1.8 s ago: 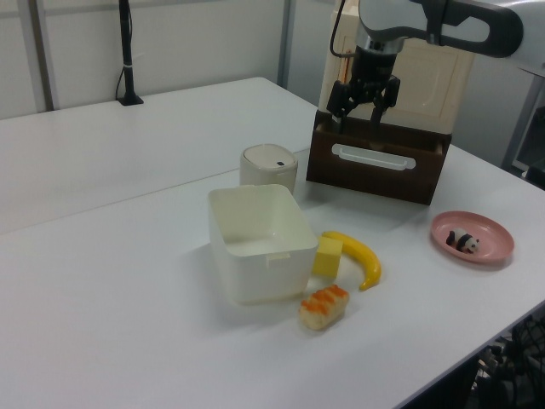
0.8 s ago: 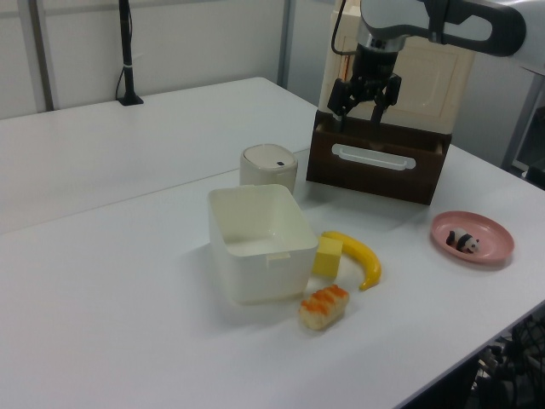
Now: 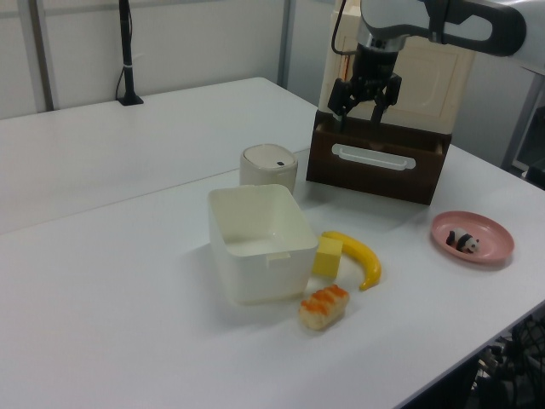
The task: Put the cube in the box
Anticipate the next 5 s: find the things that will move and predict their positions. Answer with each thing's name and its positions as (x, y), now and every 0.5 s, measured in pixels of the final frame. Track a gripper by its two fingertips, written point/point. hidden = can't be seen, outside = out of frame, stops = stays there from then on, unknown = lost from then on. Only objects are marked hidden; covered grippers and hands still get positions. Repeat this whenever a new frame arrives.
gripper: (373, 124)/(339, 130) (373, 124)/(339, 130) (376, 134)/(360, 151) (373, 149)/(375, 169) (357, 175)/(363, 197) (351, 195)/(360, 218) (343, 209)/(354, 232) (333, 224)/(344, 246) (327, 230)/(338, 252) (325, 233)/(336, 255) (322, 237)/(333, 260)

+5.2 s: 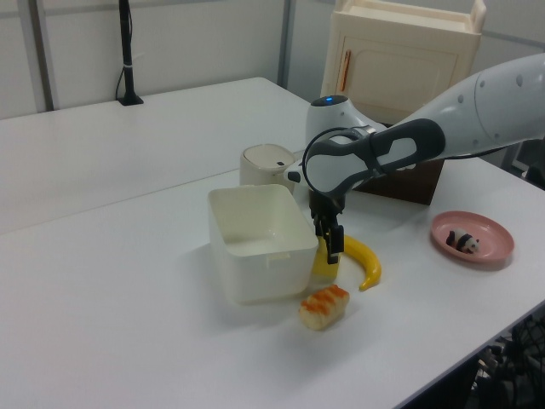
yellow cube: (326, 256) (325, 256) (326, 254) (325, 237) (335, 204) (338, 198) (331, 192) (307, 181) (284, 194) (264, 241) (268, 241)
gripper: (321, 240)/(332, 262) (323, 243)/(334, 264) (325, 248)/(333, 261) (322, 232)/(330, 246) (334, 197)/(340, 211) (339, 190)/(346, 204) (332, 186)/(338, 200) (308, 174)/(313, 187) (284, 185)/(291, 202) (281, 175)/(290, 199) (295, 162)/(299, 185)

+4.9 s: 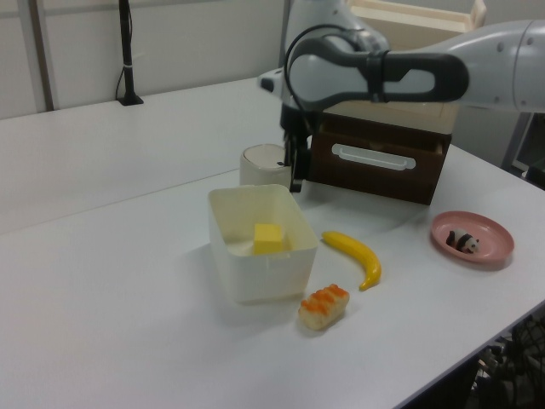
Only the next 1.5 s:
gripper: (289, 167)/(294, 191) (335, 138)/(323, 158) (347, 142)/(319, 154) (357, 143)/(321, 149)

